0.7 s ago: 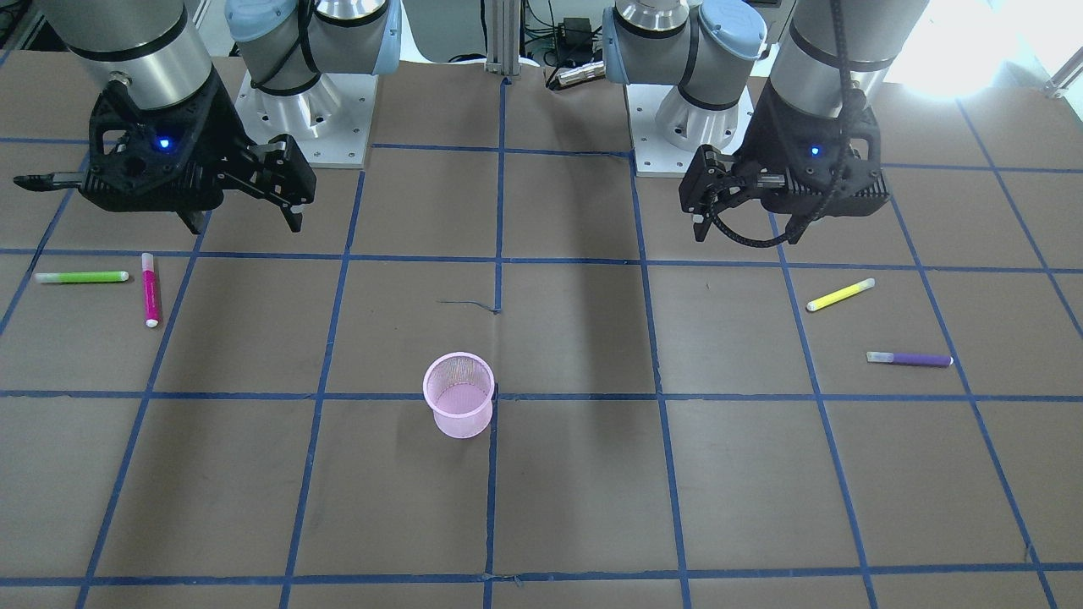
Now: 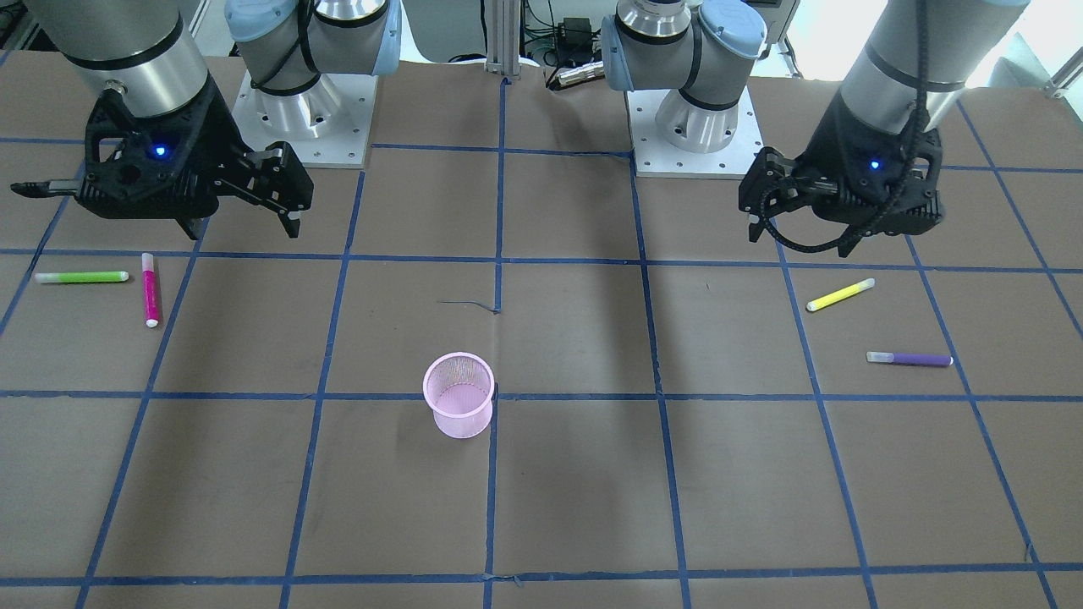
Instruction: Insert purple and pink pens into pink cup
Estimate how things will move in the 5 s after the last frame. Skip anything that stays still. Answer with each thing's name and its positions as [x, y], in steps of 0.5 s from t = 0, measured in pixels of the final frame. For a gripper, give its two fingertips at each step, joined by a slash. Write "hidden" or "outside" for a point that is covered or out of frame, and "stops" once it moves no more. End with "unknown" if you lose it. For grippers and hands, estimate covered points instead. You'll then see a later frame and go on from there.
pink pen: [149, 289] [149, 289] [149, 289] [149, 289] [149, 289] [149, 289] [147, 299] [143, 318] [141, 337] [231, 337] [320, 338]
purple pen: [909, 359] [909, 359] [909, 359] [909, 359] [909, 359] [909, 359] [910, 359] [912, 361] [913, 361] [871, 334] [830, 308]
robot's left gripper: [833, 252]/[752, 239] [906, 261]/[830, 238] [967, 278]/[902, 243] [1000, 322]/[946, 279] [1003, 368]/[961, 319] [956, 377]/[934, 328] [938, 381]/[920, 337] [927, 372]/[920, 353] [931, 365]/[929, 360] [943, 349]/[940, 344] [906, 301]/[903, 296]
robot's right gripper: [293, 231]/[204, 233] [279, 248]/[194, 249] [200, 319]/[126, 330] [187, 310]/[121, 326] [176, 305]/[118, 318] [179, 307]/[125, 318] [174, 310]/[134, 319] [143, 323]/[131, 325] [165, 351]/[150, 354] [314, 303]/[299, 307] [402, 309]/[388, 315]

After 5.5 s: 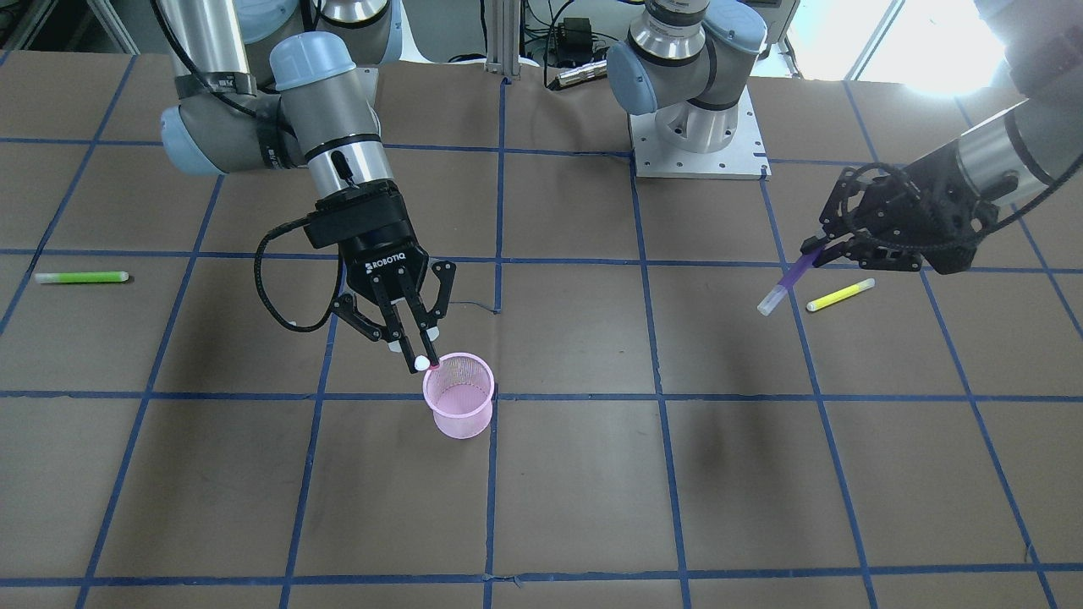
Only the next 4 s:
pink pen: [409, 338] [433, 364] [456, 389] [459, 398] stops
purple pen: [789, 281] [702, 295] [615, 308] [534, 306] [466, 304] [457, 321] [450, 339] [451, 358] [452, 378]
robot's left gripper: [810, 260]/[806, 255] [727, 255]/[722, 251] [618, 266]/[612, 265] [542, 279]/[536, 281] [450, 284]/[446, 288] [436, 306]/[432, 310] [442, 317]/[437, 324] [458, 312]/[435, 339] [525, 315]/[495, 340]
robot's right gripper: [433, 364]/[418, 369] [446, 396]/[433, 401] [454, 399]/[426, 409] [415, 436]/[340, 452] [305, 458]/[227, 464] [262, 373]/[178, 375] [262, 330]/[177, 332] [259, 333]/[174, 335] [281, 297]/[192, 299]

